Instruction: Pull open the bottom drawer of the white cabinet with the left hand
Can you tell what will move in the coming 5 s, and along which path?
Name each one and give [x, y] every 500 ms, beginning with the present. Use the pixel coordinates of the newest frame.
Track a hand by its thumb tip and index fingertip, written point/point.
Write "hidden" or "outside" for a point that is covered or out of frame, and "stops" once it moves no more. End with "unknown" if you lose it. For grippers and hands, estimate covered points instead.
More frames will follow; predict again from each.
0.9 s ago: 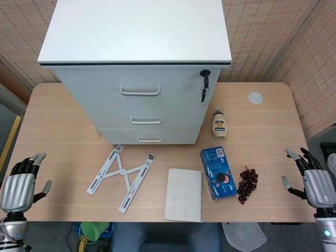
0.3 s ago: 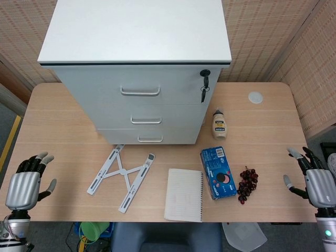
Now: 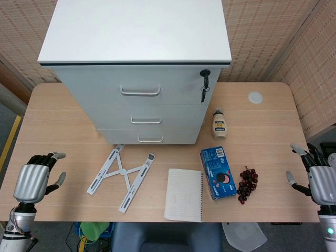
white cabinet drawer: [149, 137] [149, 137] [149, 137] [149, 137] [149, 137] [149, 137] [149, 140] [149, 142] [149, 144] [149, 148] [149, 151]
left robot hand: [65, 173]/[65, 155] [103, 172]/[110, 158] [130, 164]/[141, 149] [140, 157]/[150, 140] [142, 152]/[151, 138] [141, 152]/[148, 140] [139, 156]/[147, 144] [138, 162]/[144, 150] [135, 168]/[142, 155] [134, 174]/[142, 162] [134, 182]/[142, 170]

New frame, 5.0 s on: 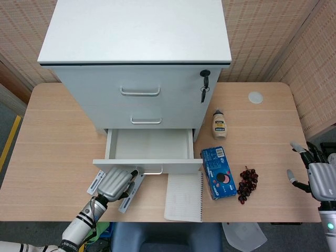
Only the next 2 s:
left robot hand: [134, 182]/[142, 170] [134, 188]/[143, 177] [104, 171]/[110, 165] [76, 166]/[78, 158] [61, 176]/[60, 157]

